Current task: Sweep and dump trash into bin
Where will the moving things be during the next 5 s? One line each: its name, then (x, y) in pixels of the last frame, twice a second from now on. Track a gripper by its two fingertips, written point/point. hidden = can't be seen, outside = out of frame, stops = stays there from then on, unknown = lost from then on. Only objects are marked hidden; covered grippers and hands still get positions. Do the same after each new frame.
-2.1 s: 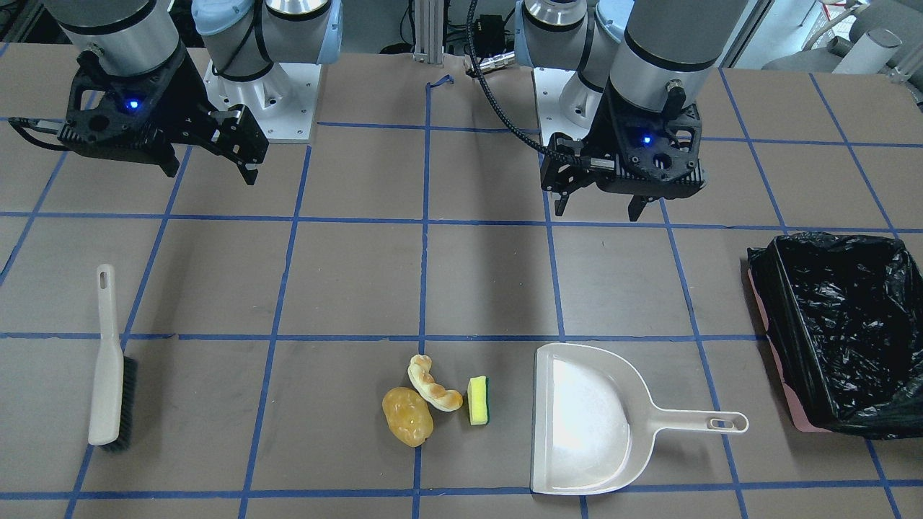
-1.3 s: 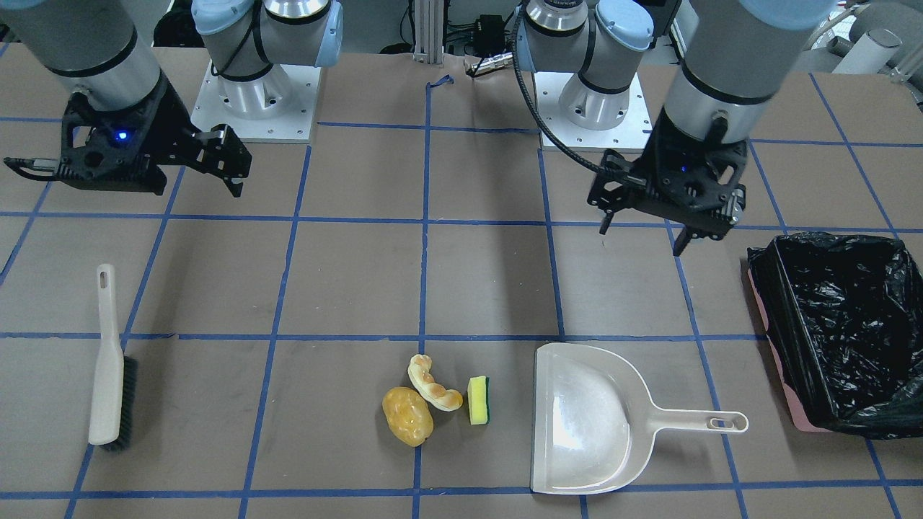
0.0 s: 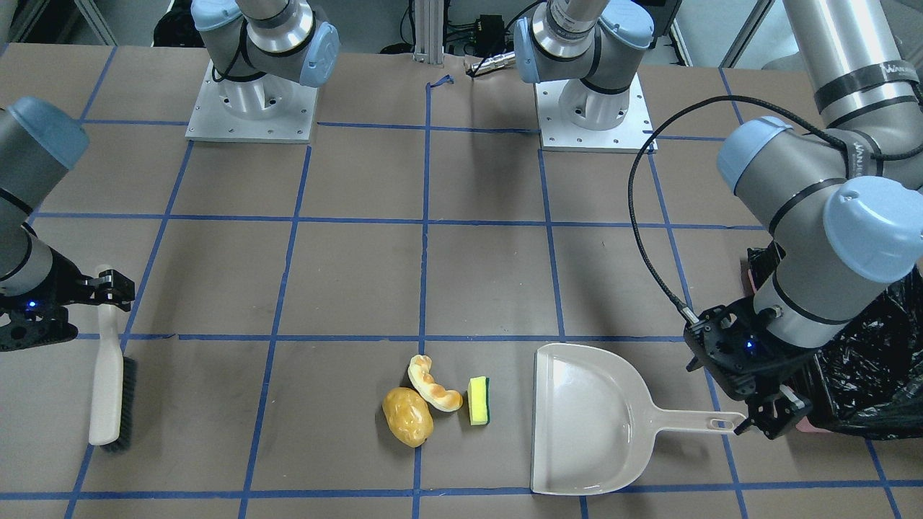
white hand brush: (110, 369) (110, 369) (109, 369) (109, 369) (108, 369) (133, 368) (200, 365) (297, 361) (334, 361) (354, 362) (371, 364)
robot's left gripper: (739, 430)/(693, 373) (746, 414)/(704, 358) (755, 428)/(728, 372) (736, 447)/(723, 391) (721, 451)/(714, 394) (721, 453)/(711, 394) (717, 452)/(707, 396) (711, 436)/(708, 414) stops
robot's right gripper: (123, 303)/(65, 313) (135, 294)/(81, 306) (132, 281)/(81, 293) (123, 283)/(89, 290) (110, 285)/(92, 288) (144, 277)/(126, 278) (233, 278)/(216, 276) (330, 280)/(315, 277) (366, 267)/(351, 264) (384, 274)/(369, 270) (395, 275)/(380, 271)

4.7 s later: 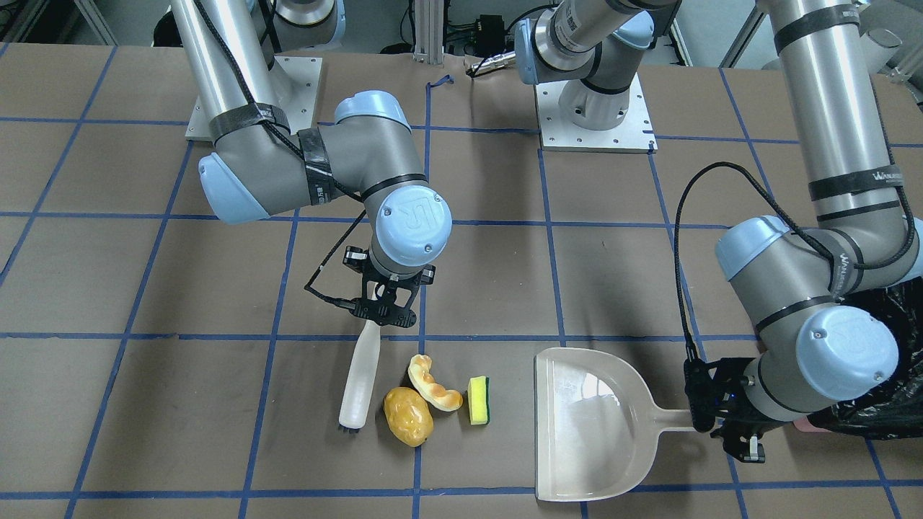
white hand brush: (363, 362) (377, 366) (392, 371) (405, 372) (414, 373) (440, 375) (455, 373) (466, 371) (477, 370) (488, 373) (495, 376)
orange-yellow potato: (407, 417) (413, 420) (419, 423) (427, 427) (434, 429) (455, 435) (467, 438) (474, 441) (482, 444) (489, 453) (494, 459)
curved croissant piece: (431, 385) (432, 385) (433, 385) (443, 387) (451, 390) (473, 397) (485, 398) (494, 397) (502, 397) (511, 400) (516, 401)
yellow-green sponge: (477, 401) (477, 401) (477, 401) (480, 401) (488, 402) (504, 403) (513, 403) (519, 402) (525, 402) (532, 407) (536, 410)
robot's right gripper: (389, 274)/(374, 271) (400, 277)/(385, 273) (420, 287)/(406, 283) (438, 289)/(423, 285) (452, 295)/(438, 290) (473, 299)/(459, 295) (487, 295)/(474, 290) (501, 294)/(488, 289) (514, 298)/(501, 293) (526, 303)/(513, 298) (533, 305)/(519, 300)

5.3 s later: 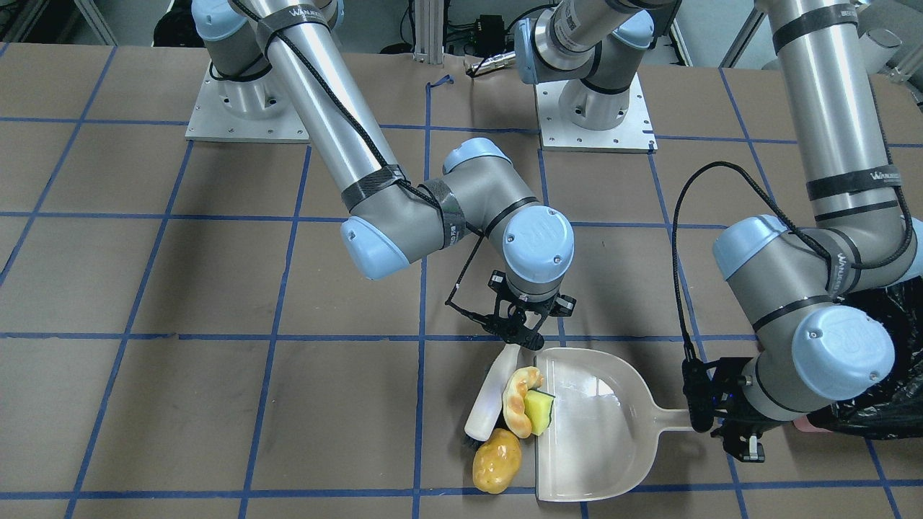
white hand brush: (496, 376) (505, 378) (514, 379) (525, 377) (536, 374) (551, 373) (566, 372) (580, 372) (546, 372) (512, 373) (480, 377)
orange-yellow potato: (496, 461) (503, 463) (510, 467) (515, 470) (517, 470) (517, 467) stops
curved croissant piece: (518, 401) (528, 398) (537, 399) (546, 399) (555, 398) (575, 400) (597, 403) (617, 405) (618, 411) (618, 416) (618, 419)
yellow-green sponge: (538, 411) (546, 410) (551, 412) (557, 414) (564, 414) (574, 413) (583, 413) (592, 412) (586, 412) (580, 412) (575, 412)
robot's right gripper: (535, 306)/(521, 300) (543, 303)/(529, 298) (552, 303)/(538, 298) (562, 303)/(548, 298) (573, 297)/(559, 292) (587, 294)/(573, 289) (599, 294)/(585, 290) (621, 288)/(605, 284) (621, 278)/(606, 274) (569, 276)/(553, 271) (500, 284)/(485, 280)

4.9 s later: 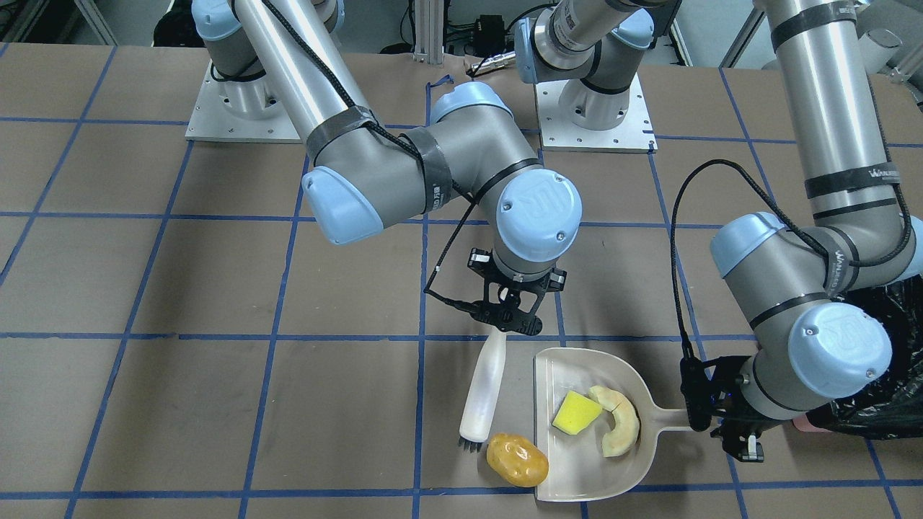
white hand brush: (487, 373) (460, 387) (449, 395) (447, 400) (445, 404) (458, 400) (475, 394) (492, 388) (508, 382) (524, 377) (546, 373)
orange-yellow potato: (516, 460) (516, 460) (516, 460) (516, 460) (516, 460) (521, 457) (527, 454) (532, 451) (545, 449) (560, 449) (572, 456)
robot's right gripper: (518, 282)/(503, 278) (465, 287)/(449, 285) (440, 304)/(424, 304) (431, 312)/(415, 313) (435, 312)/(419, 313) (447, 309)/(431, 310) (466, 306)/(451, 306) (484, 300)/(470, 300) (505, 294)/(491, 294) (526, 289)/(511, 289) (550, 288)/(535, 288)

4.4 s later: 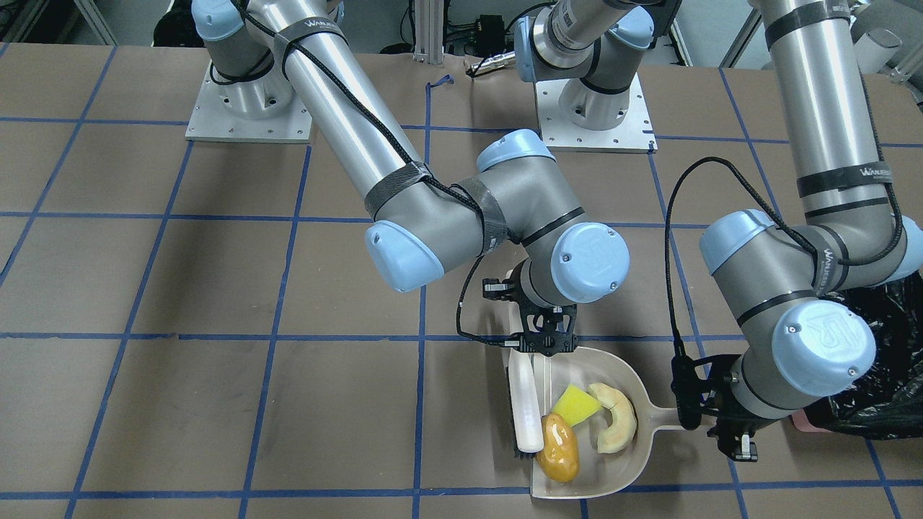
white hand brush: (522, 378) (544, 373) (566, 368) (577, 364) (550, 362) (514, 359) (453, 352) (360, 345) (221, 344) (165, 363) (108, 382)
white dustpan: (604, 421) (607, 423) (609, 425) (612, 427) (612, 428) (617, 429) (633, 430) (685, 414) (795, 367) (843, 333) (892, 298)
orange-yellow potato: (558, 448) (571, 455) (584, 462) (594, 467) (592, 466) (595, 466) (615, 469) (673, 454) (791, 406) (845, 365) (900, 325)
curved croissant piece: (617, 418) (621, 418) (625, 418) (627, 418) (626, 417) (630, 417) (645, 419) (695, 401) (800, 349) (848, 310) (895, 271)
yellow-green sponge: (575, 405) (582, 404) (589, 403) (593, 402) (588, 403) (588, 404) (603, 406) (653, 393) (760, 350) (816, 317) (871, 283)
robot's left gripper: (712, 433)/(708, 411) (714, 433)/(710, 411) (715, 434)/(711, 412) (719, 435)/(714, 413) (719, 435)/(714, 413) (719, 435)/(714, 413) (741, 434)/(734, 412) (811, 413)/(801, 391) outside/(915, 323) outside outside
robot's right gripper: (523, 290)/(509, 290) (547, 288)/(533, 288) (573, 287)/(558, 286) (584, 279)/(569, 278) (557, 273)/(541, 272) (524, 266)/(508, 265) (454, 250)/(438, 247) (355, 245)/(338, 242) (248, 246)/(230, 244) (170, 262)/(153, 261) (123, 290)/(106, 290)

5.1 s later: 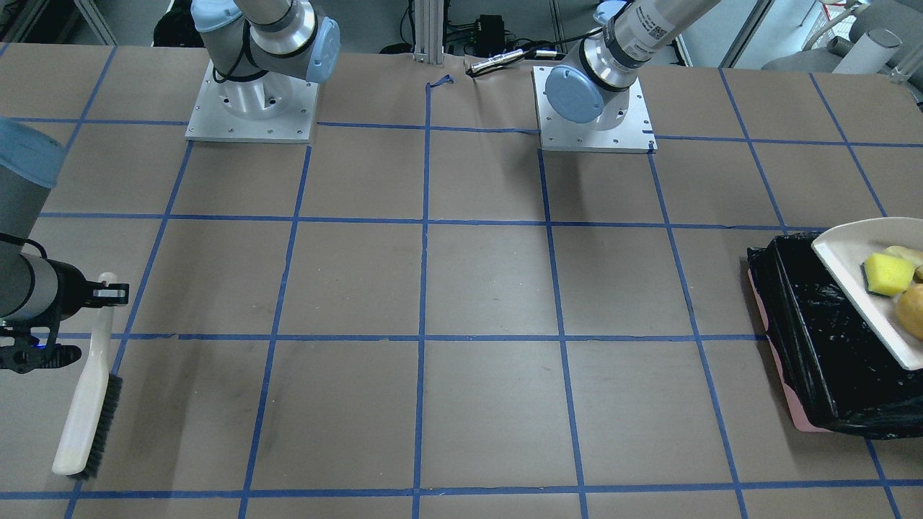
white dustpan: (906, 288) (911, 291) (916, 295) (920, 297) (921, 296) (912, 300) (903, 304) (834, 331) (726, 373) (625, 410) (587, 405)
orange-yellow potato: (916, 313) (915, 318) (915, 323) (913, 329) (908, 337) (886, 357) (865, 378) (857, 387) (857, 388) (857, 389) hidden
yellow-green sponge: (887, 274) (892, 278) (896, 281) (898, 286) (888, 295) (867, 314) (846, 333) hidden hidden hidden hidden
robot's left gripper: outside outside outside outside outside outside outside outside (849, 365)/(837, 341) (743, 414)/(736, 390) (696, 418)/(693, 395)
robot's right gripper: (118, 296)/(100, 296) (121, 305)/(103, 306) (123, 306)/(106, 306) (125, 304)/(108, 303) (128, 301)/(111, 301) (129, 300)/(112, 300) (131, 300)/(114, 300) (132, 301)/(115, 301) (133, 302)/(113, 301) stops

